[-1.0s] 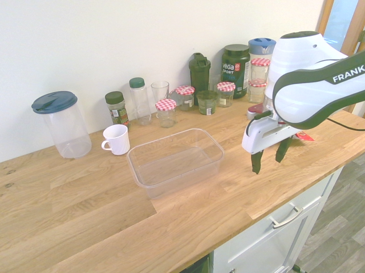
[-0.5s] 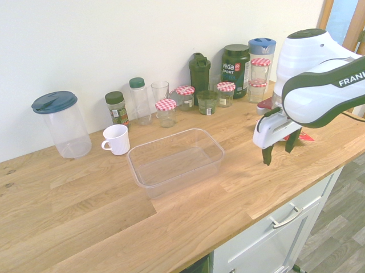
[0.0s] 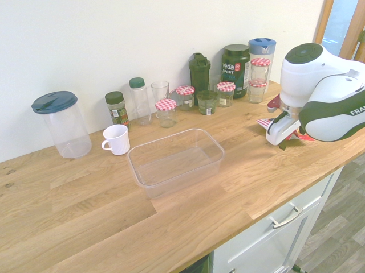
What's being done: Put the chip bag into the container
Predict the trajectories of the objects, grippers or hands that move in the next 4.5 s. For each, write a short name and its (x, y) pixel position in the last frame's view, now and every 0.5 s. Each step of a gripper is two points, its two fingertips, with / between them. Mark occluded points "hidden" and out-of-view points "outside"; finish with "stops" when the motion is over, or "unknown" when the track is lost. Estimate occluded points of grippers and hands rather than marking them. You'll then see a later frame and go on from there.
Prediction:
red and white chip bag: (285, 130) (285, 130) (283, 130) (278, 131) (254, 128) (229, 124) (208, 123) (203, 135) (198, 148) (196, 154)
robot gripper: (283, 150)/(302, 137) (279, 144)/(298, 132) (277, 141)/(293, 130) (275, 140)/(285, 132) (251, 136)/(260, 128) (228, 132)/(235, 125) (206, 130)/(213, 124) (200, 141)/(207, 135) (195, 152)/(202, 146) (192, 158)/(198, 152)

